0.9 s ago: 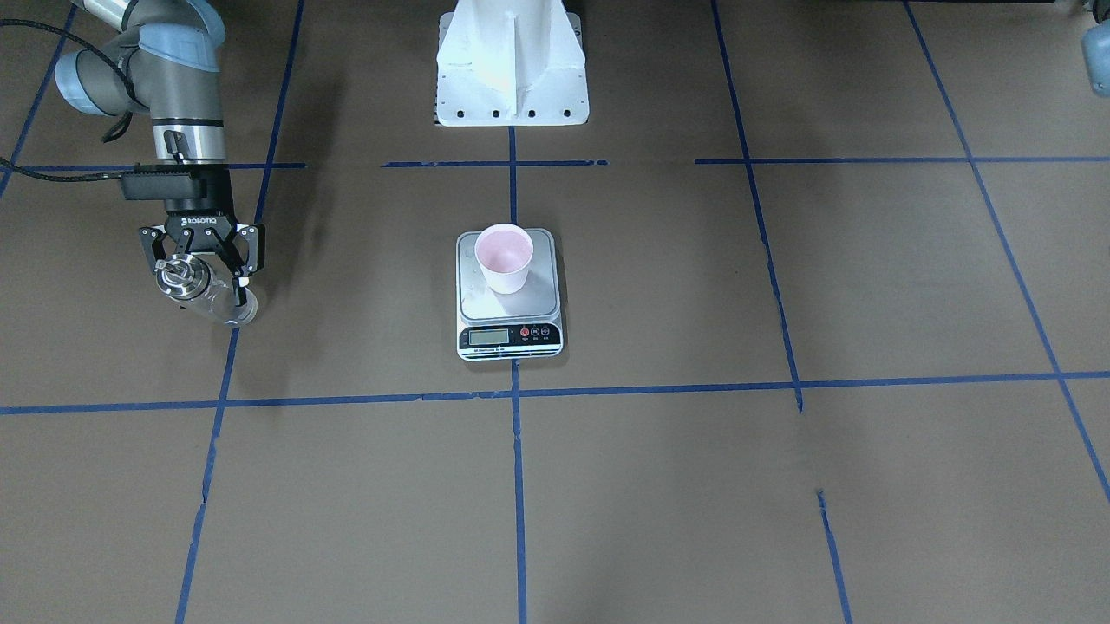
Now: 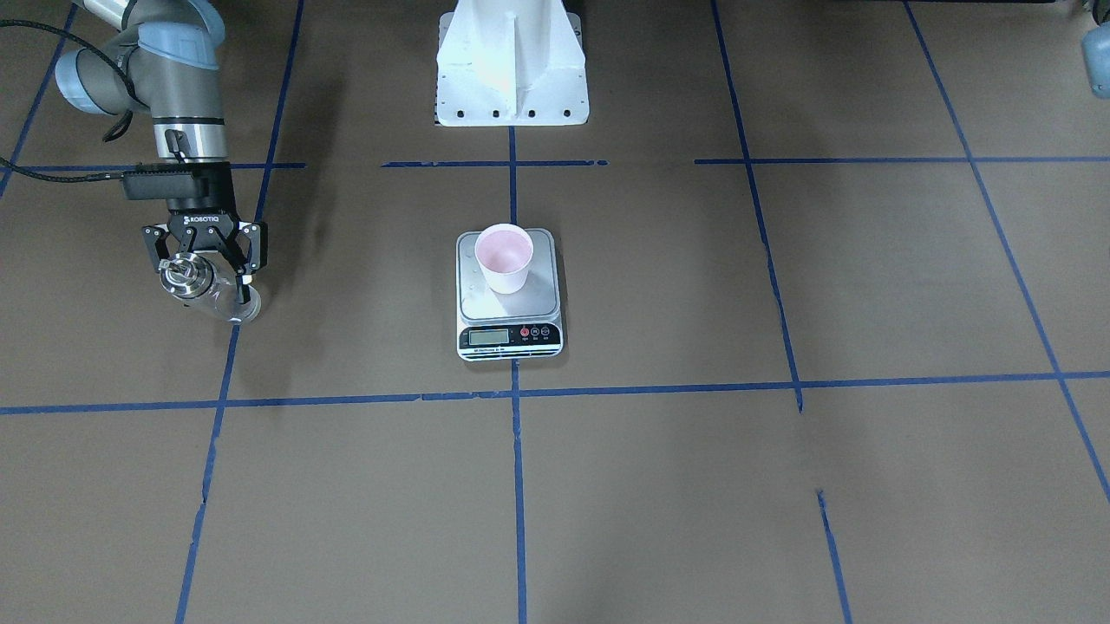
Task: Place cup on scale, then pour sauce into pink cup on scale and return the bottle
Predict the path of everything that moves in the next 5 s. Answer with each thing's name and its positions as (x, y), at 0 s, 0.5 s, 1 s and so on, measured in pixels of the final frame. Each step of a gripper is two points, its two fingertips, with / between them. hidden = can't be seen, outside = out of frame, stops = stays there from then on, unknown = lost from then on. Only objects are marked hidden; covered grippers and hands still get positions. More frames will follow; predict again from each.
robot's right gripper: (240, 304)/(192, 306) (242, 303)/(192, 305) (247, 300)/(185, 301) (249, 284)/(181, 287) (251, 267)/(185, 271) (245, 240)/(181, 246) (238, 205)/(175, 212) (237, 163)/(172, 167) (223, 134)/(156, 137) (180, 128)/(109, 133) (70, 161)/outside

